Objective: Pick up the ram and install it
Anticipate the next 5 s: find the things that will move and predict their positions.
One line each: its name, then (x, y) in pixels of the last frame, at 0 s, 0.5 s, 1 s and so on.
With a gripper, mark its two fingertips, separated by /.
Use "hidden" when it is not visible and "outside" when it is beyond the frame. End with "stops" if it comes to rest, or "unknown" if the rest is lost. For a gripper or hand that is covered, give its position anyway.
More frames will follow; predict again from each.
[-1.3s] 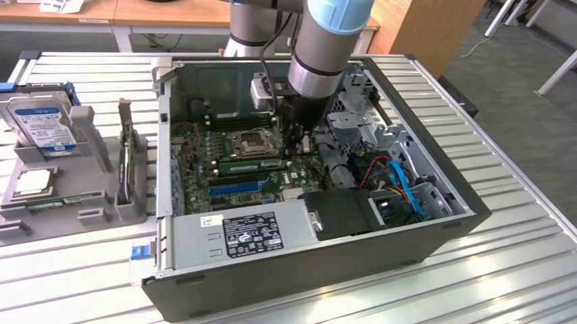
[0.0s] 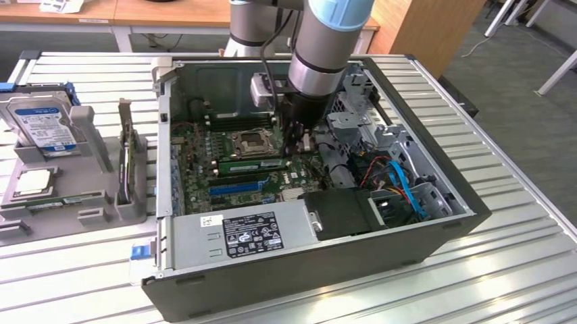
gripper: (285, 156)/(285, 156) (286, 154)/(286, 154) (286, 151)/(286, 151) (286, 151)/(286, 151) (282, 152)/(282, 152) (273, 152)/(273, 153) (265, 153)/(265, 153) (258, 154)/(258, 154) (250, 155)/(250, 155) (244, 155)/(244, 155) (240, 155)/(240, 156)

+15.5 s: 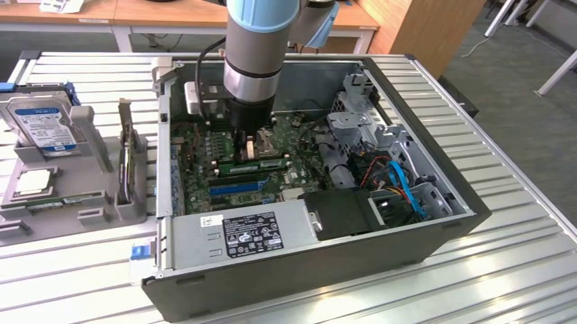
gripper: (239, 163)/(239, 163) (239, 163)/(239, 163) (239, 163)/(239, 163) (239, 163)/(239, 163) (239, 162)/(239, 162) (239, 148)/(239, 148) (239, 148)/(239, 148) (240, 148)/(240, 148) (244, 147)/(244, 147) (247, 147)/(247, 147) (251, 147)/(251, 147)

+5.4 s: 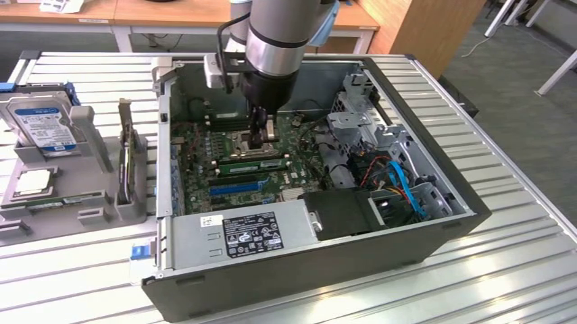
gripper: (254, 146)/(254, 147) (257, 146)/(257, 146) (259, 146)/(259, 146) (260, 146)/(260, 146) (260, 144)/(260, 144) (261, 139)/(261, 139) (261, 135)/(261, 135) (261, 132)/(262, 132) (262, 128)/(262, 129) stops

